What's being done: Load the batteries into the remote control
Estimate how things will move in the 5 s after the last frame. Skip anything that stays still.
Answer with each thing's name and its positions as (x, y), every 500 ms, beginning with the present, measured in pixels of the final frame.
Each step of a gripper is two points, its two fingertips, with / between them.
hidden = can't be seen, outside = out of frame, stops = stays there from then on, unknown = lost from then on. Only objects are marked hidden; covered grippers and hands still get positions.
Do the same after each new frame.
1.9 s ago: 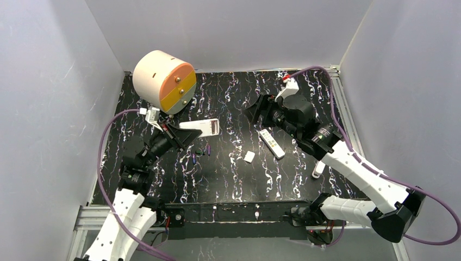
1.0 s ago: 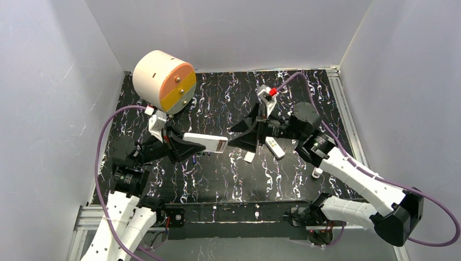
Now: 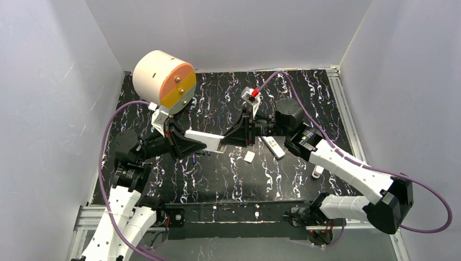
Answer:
white remote control: (205, 141) (205, 136) (168, 143) (147, 150) (143, 152) (143, 152) (151, 149) (174, 143) (192, 140) (200, 139) (204, 142)
purple battery: (194, 158) (194, 158) (194, 158) hidden hidden hidden hidden hidden hidden (231, 139) (225, 142)
robot's left gripper: (206, 141)/(207, 144) (204, 135)/(206, 137) (173, 143)/(176, 142) (147, 149)/(151, 148) (145, 151)/(148, 149) (145, 151)/(149, 149) (147, 151)/(150, 149) (172, 144)/(175, 144) (194, 139)/(196, 140) (202, 142)/(204, 141) (205, 144)/(206, 143)
robot's right gripper: (220, 140)/(221, 138) (217, 135)/(222, 126) (214, 127)/(226, 125) (190, 155)/(200, 153) (193, 160)/(201, 157) (194, 159)/(199, 157) (200, 161)/(201, 161) (226, 170)/(227, 170) (235, 155)/(236, 155) (234, 141)/(235, 141) (225, 142)/(225, 142)

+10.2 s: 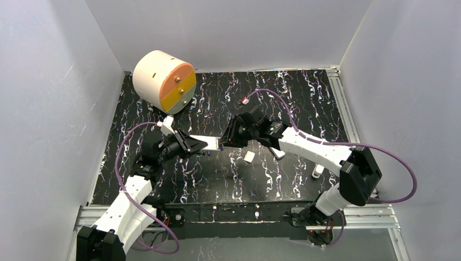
white remote control: (205, 143) (207, 136) (205, 128) (205, 125) (205, 125) (205, 125) (205, 125) (205, 125) (206, 129) (210, 133) (210, 132)
purple battery: (220, 145) (223, 137) (220, 124) (220, 120) (220, 119) (220, 119) (220, 119) (220, 119) hidden (225, 133) (225, 133)
robot's left gripper: (206, 144)/(207, 143) (207, 138)/(207, 136) (205, 129)/(204, 126) (204, 128)/(203, 125) (205, 128)/(204, 125) (205, 127)/(204, 125) (205, 127)/(204, 125) (204, 128)/(203, 125) (206, 130)/(206, 128) (209, 134)/(209, 133) (209, 134)/(209, 133)
robot's right gripper: (220, 142)/(224, 143) (222, 126)/(233, 133) (220, 121)/(227, 128) (218, 122)/(221, 127) (216, 121)/(220, 125) (215, 120)/(218, 124) (215, 120)/(217, 124) (214, 122)/(215, 124) (212, 121)/(217, 128) (221, 133)/(224, 135) (224, 135)/(224, 135)

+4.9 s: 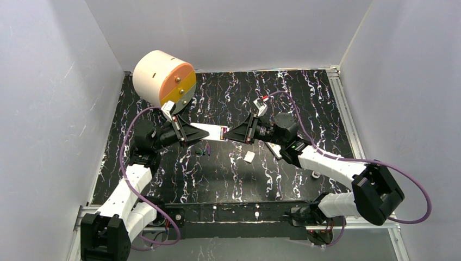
white remote control: (210, 132) (210, 133) (206, 138) (203, 142) (201, 144) (201, 144) (201, 145) (203, 147) (209, 154) (213, 155) (215, 158)
purple battery: (225, 133) (225, 134) (221, 140) (217, 145) (215, 149) (214, 149) (214, 150) (216, 153) (221, 160) (225, 161) hidden
robot's left gripper: (209, 134)/(209, 133) (209, 135)/(209, 133) (202, 142)/(204, 141) (201, 145)/(202, 144) (200, 145)/(202, 144) (200, 147)/(201, 145) (199, 147)/(201, 146) (200, 147)/(202, 146) (209, 157)/(211, 156) (213, 156)/(215, 155) (213, 161)/(215, 159)
robot's right gripper: (224, 134)/(224, 135) (224, 132)/(229, 134) (244, 134)/(257, 130) (247, 163)/(256, 151) (247, 164)/(254, 151) (248, 162)/(253, 151) (249, 162)/(254, 151) (249, 161)/(253, 153) (244, 156)/(248, 147) (235, 167)/(239, 157) (232, 171)/(235, 161)

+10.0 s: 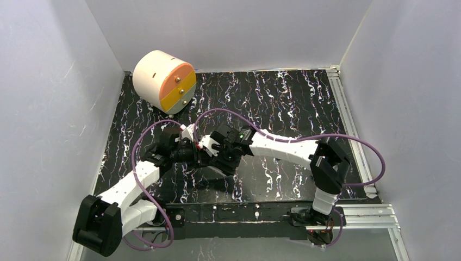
white remote control: (213, 164) (216, 159) (218, 155) (218, 154) (218, 154) (219, 150) (211, 149) (198, 152) stops
purple battery: hidden hidden hidden hidden hidden hidden (223, 156) (210, 158) stops
robot's left gripper: (215, 164)/(217, 163) (219, 161)/(220, 160) (224, 157)/(225, 156) (223, 154)/(224, 152) (223, 156)/(224, 155) (221, 154)/(223, 153) (210, 151)/(212, 150) (197, 154)/(200, 152) stops
robot's right gripper: (225, 174)/(229, 164) (230, 172)/(234, 162) (235, 170)/(239, 159) (234, 165)/(239, 154) (228, 166)/(233, 154) (225, 161)/(234, 148) (237, 152)/(253, 151) (239, 172)/(255, 178) (235, 178)/(250, 186) (237, 178)/(251, 186) (239, 181)/(248, 187)

